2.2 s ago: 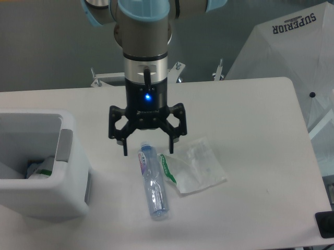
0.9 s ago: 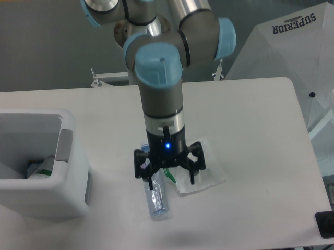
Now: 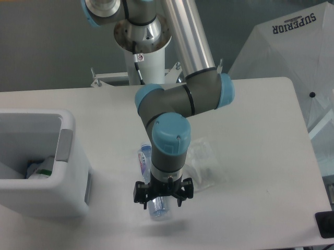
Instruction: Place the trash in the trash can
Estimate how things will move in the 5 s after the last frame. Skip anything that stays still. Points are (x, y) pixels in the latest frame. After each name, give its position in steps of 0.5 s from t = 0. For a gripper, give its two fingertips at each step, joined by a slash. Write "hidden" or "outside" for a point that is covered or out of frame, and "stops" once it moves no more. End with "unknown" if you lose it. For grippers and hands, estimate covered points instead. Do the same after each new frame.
clear plastic bottle: (153, 181) (153, 181) (153, 181) (153, 181) (153, 181) (153, 181) (152, 181) (157, 183) (161, 179) (160, 169) (101, 146)
gripper: (177, 204)/(145, 207) (175, 205)/(146, 207) (174, 205)/(145, 207) (174, 205)/(146, 208) (174, 205)/(146, 207) (171, 206)/(149, 208) (167, 206)/(148, 208) (169, 206)/(149, 208) (198, 216)/(171, 220) (193, 184)/(159, 190) (123, 164)/(82, 166)

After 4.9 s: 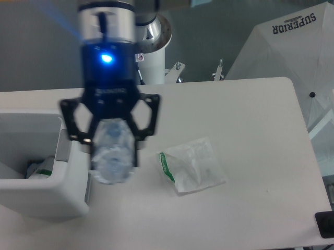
clear plastic bottle: (113, 147) (74, 153) (44, 161) (24, 168) (25, 170) stops
gripper: (137, 164)/(97, 167) (49, 166)/(7, 164) (10, 186)/outside (9, 167)/outside (117, 160)/(70, 162) (190, 154)/(156, 162) (205, 166)/(177, 176) (197, 174)/(169, 182) (196, 177)/(169, 185) (196, 178)/(169, 186) (197, 177)/(174, 184)

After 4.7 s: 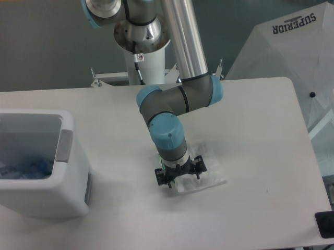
white plastic wrapper with green strip: (193, 166) (197, 165) (199, 163) (189, 162) (176, 162) (137, 132) (75, 97) (29, 107) (15, 130) (15, 136) (23, 152)
gripper: (198, 177)/(172, 185) (194, 178)/(176, 183) (187, 180)/(182, 182) (187, 180)/(186, 181) (182, 182)/(180, 182) (145, 135)/(143, 136) (83, 82)/(80, 82) (24, 95)/(20, 94) (3, 121)/outside (6, 122)/(1, 121) (30, 144)/(23, 143)

